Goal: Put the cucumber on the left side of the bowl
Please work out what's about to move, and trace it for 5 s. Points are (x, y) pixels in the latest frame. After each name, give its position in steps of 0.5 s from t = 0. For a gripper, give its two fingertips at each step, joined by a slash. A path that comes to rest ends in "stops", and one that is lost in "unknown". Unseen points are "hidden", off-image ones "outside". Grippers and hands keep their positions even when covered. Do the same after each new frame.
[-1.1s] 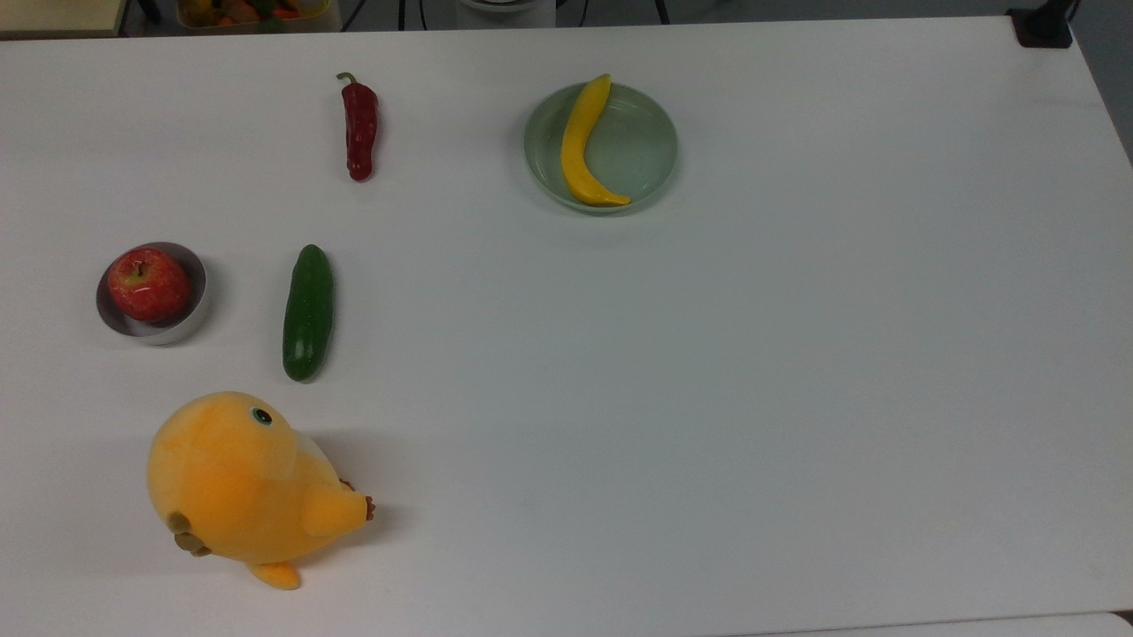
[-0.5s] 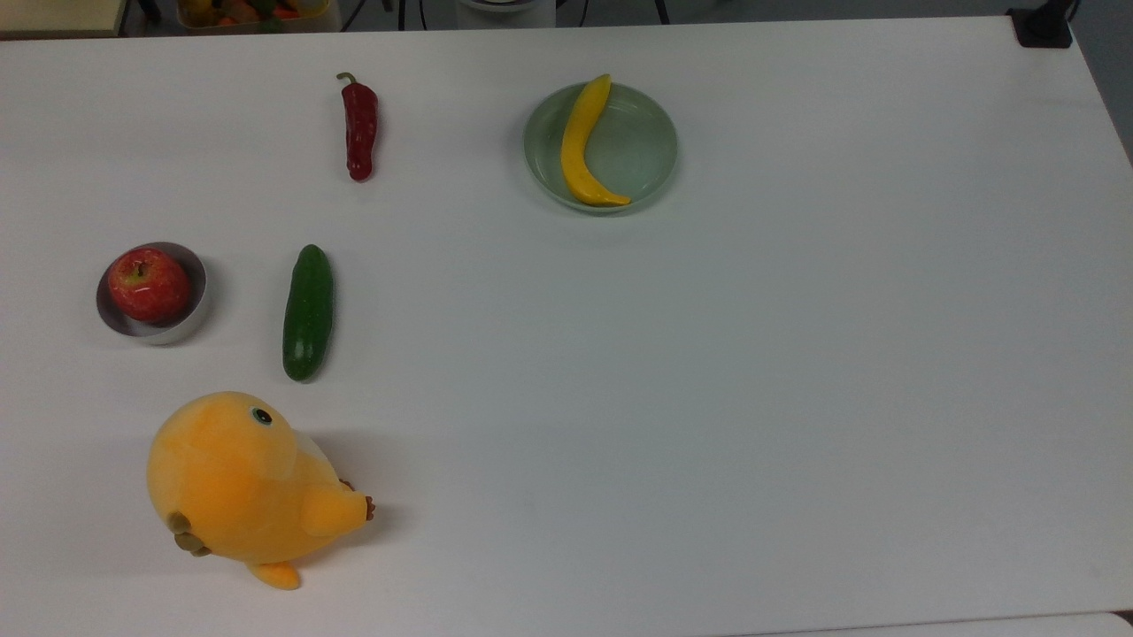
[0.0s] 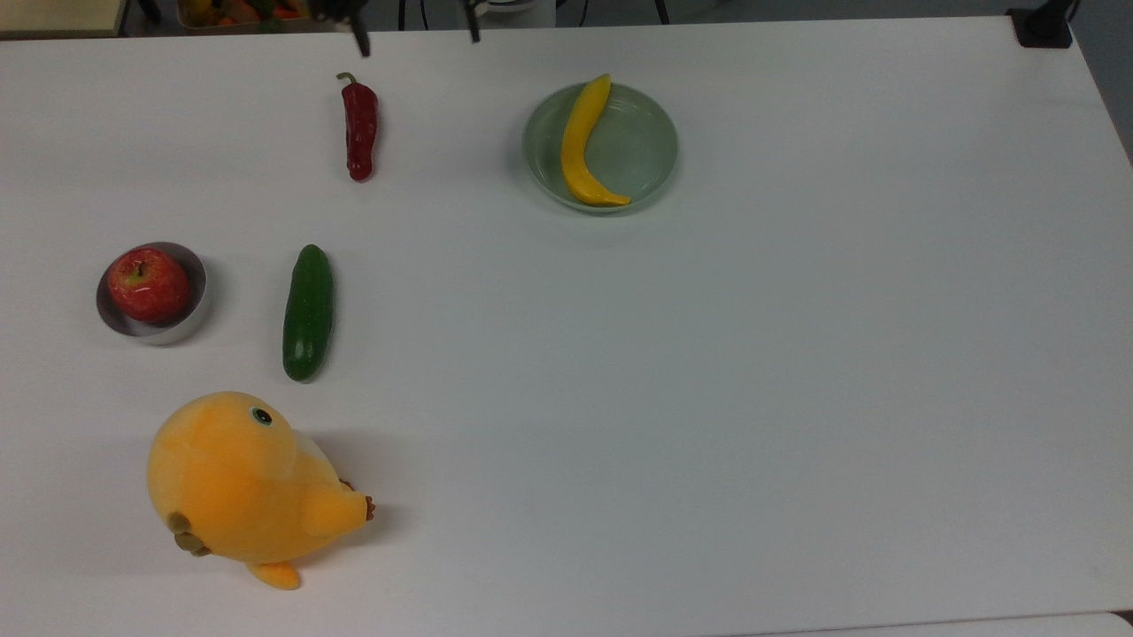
green cucumber: (308, 313) (308, 313) (308, 313) (308, 313) (308, 313) (309, 313) (308, 312) (281, 297) (227, 270) (205, 261) (222, 276)
gripper: (371, 47)/(471, 34) (289, 171)/(384, 166) (269, 268)/(354, 267) (274, 302)/(354, 302) (273, 312)/(350, 312) (290, 316)/(333, 316) (291, 316)/(331, 317) (270, 302)/(311, 303) (203, 273)/(246, 272) (187, 267)/(231, 265) (191, 268)/(234, 267)

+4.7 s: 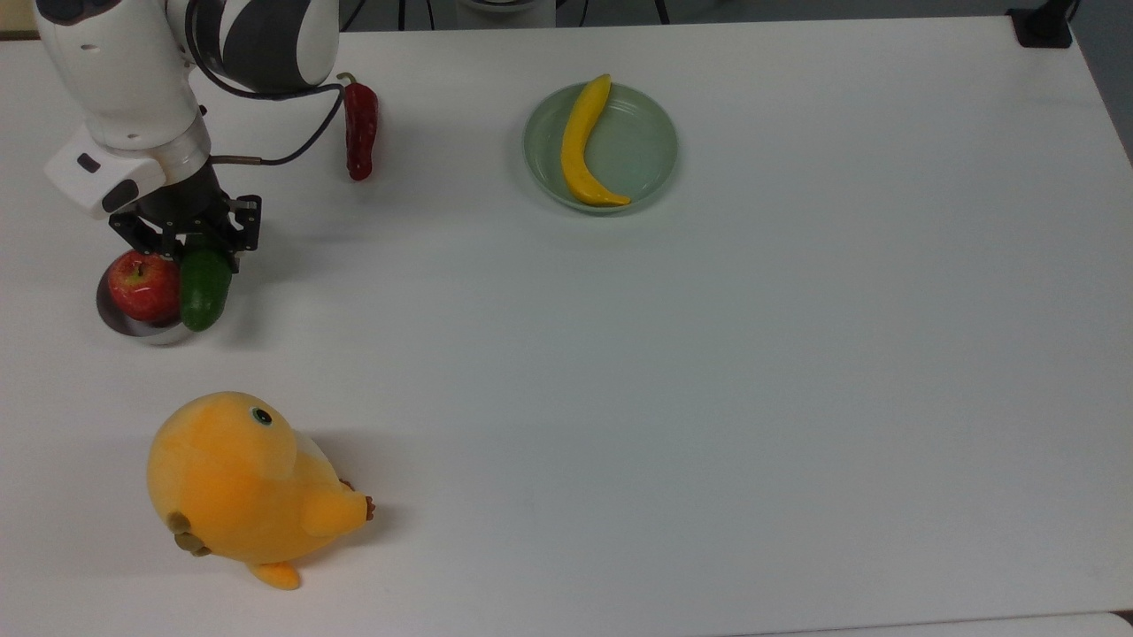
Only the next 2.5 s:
green cucumber: (207, 262) (234, 289) (238, 279) stops
gripper: (189, 268)/(233, 266) (187, 268)/(238, 266) (179, 266)/(245, 264) (162, 250)/(248, 251) (205, 97)/(300, 101) outside

